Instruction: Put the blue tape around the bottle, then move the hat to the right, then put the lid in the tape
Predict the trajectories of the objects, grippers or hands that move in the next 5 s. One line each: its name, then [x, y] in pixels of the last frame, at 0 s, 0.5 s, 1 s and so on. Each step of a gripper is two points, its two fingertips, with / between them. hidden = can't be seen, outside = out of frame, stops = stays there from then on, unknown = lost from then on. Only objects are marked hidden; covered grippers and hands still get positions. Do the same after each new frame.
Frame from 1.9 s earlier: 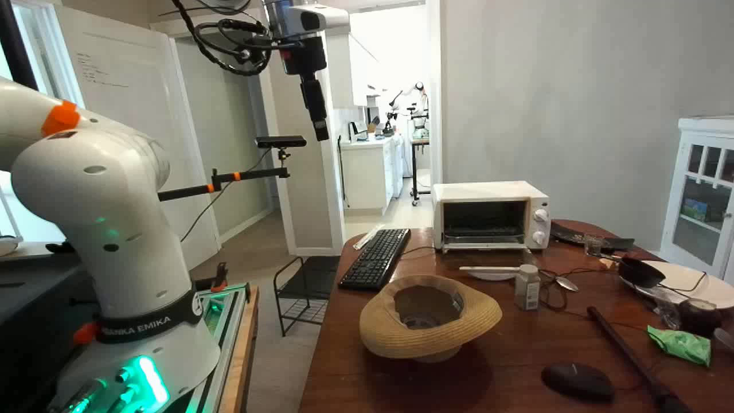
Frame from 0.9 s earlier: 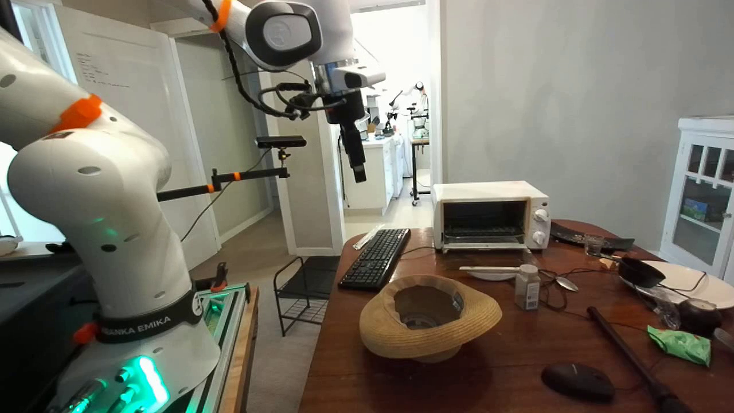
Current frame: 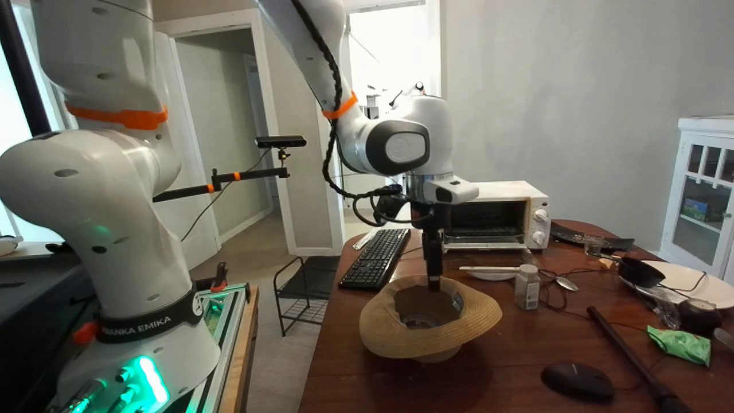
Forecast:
blue tape roll: [422, 332] [422, 332] hidden [425, 322] [430, 292] [439, 261] [450, 238] [458, 234] [481, 234] [516, 246] [532, 263]
gripper: [435, 289]/[430, 269] [431, 341]/[428, 319] [410, 355]/[411, 336] [416, 341]/[417, 335] [423, 312]/[424, 307] [428, 259]/[429, 255] [433, 247]/[437, 243] [437, 251]/[442, 247] [469, 248]/[473, 245] [500, 256]/[505, 254] [515, 269]/[520, 268]

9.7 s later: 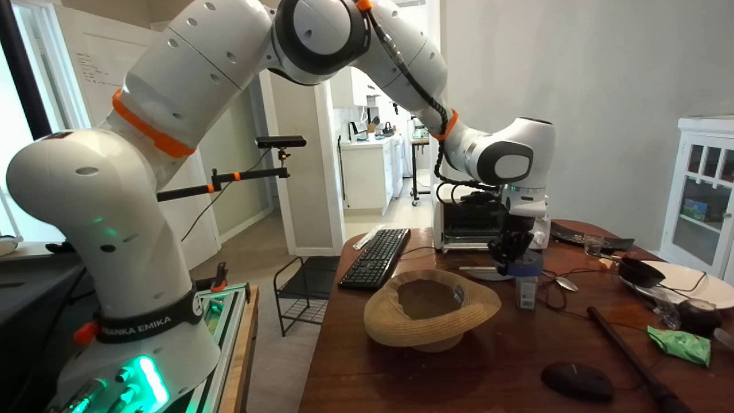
blue tape roll: [520, 265] [522, 278] [525, 291] [528, 302] stops
straw hat: [430, 310] [430, 310] [430, 310] [430, 310] [430, 310] [429, 310] [426, 312] [422, 313] [419, 314] [430, 307] [491, 271]
gripper: [502, 274]/[507, 272] [506, 275]/[511, 273] [507, 280]/[512, 277] [501, 279]/[520, 272] [487, 258]/[510, 251] [454, 277]/[476, 274] [432, 302]/[452, 296] [440, 295]/[458, 286] [444, 298]/[464, 288] [446, 310]/[456, 305] [486, 301]/[488, 299]

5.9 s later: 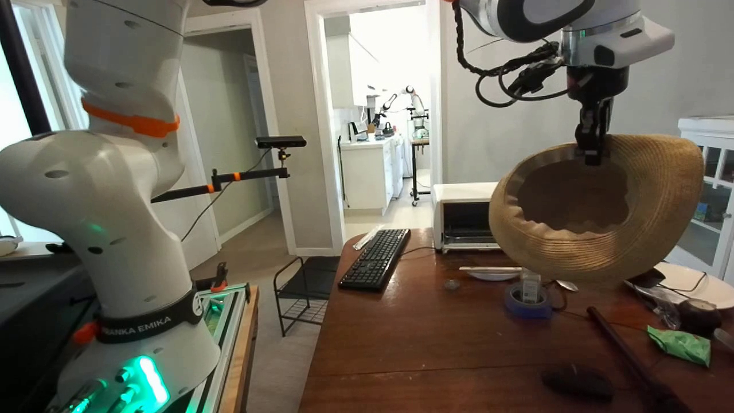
straw hat: [596, 208] [625, 207] [670, 202] [691, 203] [717, 212] [732, 229] hidden hidden hidden hidden hidden
gripper: [594, 165]/[595, 162] [630, 159]/[631, 155] [698, 143]/[700, 138] [710, 142]/[713, 136] outside outside outside outside outside outside outside

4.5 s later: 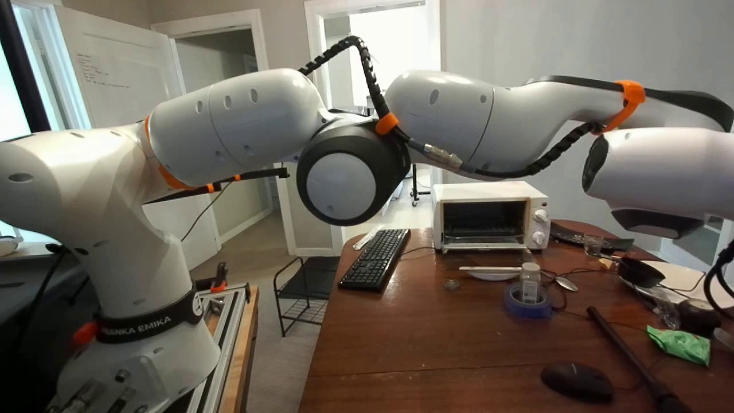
gripper: outside outside outside outside outside outside [676, 296]/[698, 259] [617, 283]/[619, 246] [595, 280]/[591, 245] [533, 292]/[524, 261] [437, 295]/[427, 269]

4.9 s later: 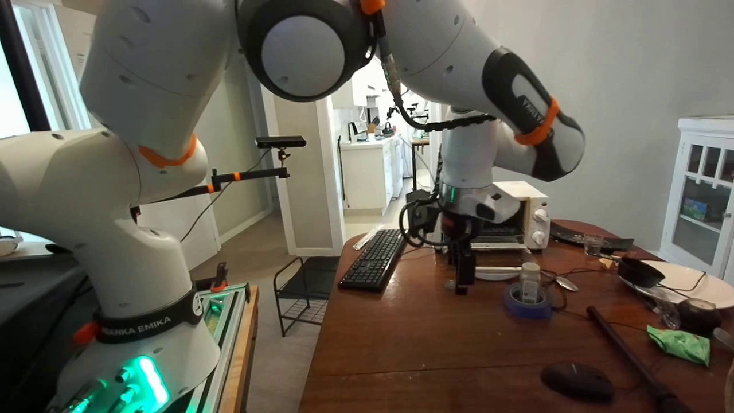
small round grey lid: [452, 285] [452, 285] [452, 285] [452, 285] [452, 285] [452, 285] [452, 285] [453, 285] [454, 287] [462, 284] [489, 259]
gripper: [457, 294]/[448, 267] [413, 289]/[397, 268] [444, 273]/[419, 265] [453, 270]/[427, 265] [460, 278]/[432, 273] [457, 283]/[431, 276] [465, 282]/[440, 275] [467, 286]/[446, 278] [465, 290]/[450, 285] [465, 291]/[452, 288] [505, 257]/[490, 255]

